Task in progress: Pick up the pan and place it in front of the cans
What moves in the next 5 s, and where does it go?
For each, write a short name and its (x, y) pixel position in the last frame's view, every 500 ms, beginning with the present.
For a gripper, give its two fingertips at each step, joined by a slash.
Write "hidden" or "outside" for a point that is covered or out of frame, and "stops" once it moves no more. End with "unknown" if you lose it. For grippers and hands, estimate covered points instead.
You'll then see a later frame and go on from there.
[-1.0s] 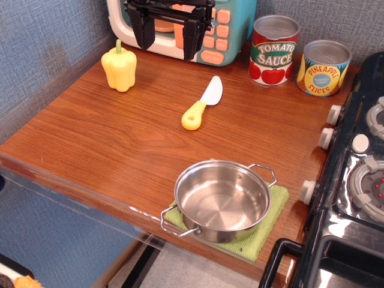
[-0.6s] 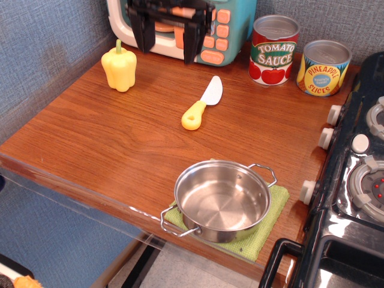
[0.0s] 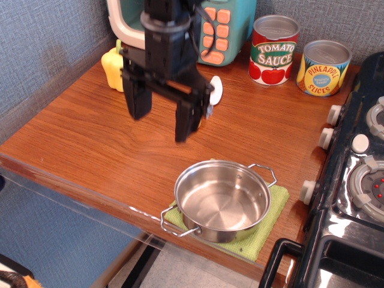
silver metal pan: (222, 201) (222, 201) (222, 201) (221, 200) (221, 200) (237, 185) (290, 106) (273, 94) (268, 104) (261, 110) (261, 110)
black robot gripper: (138, 118)/(181, 141) (136, 156)/(177, 187) (143, 168)/(182, 198) (153, 179)/(188, 205) (170, 184)/(186, 196) (190, 167)/(199, 171) (237, 91)/(247, 95) (232, 83)/(241, 85) (229, 97)/(237, 100) (214, 92)/(237, 99) (205, 61)/(246, 73)

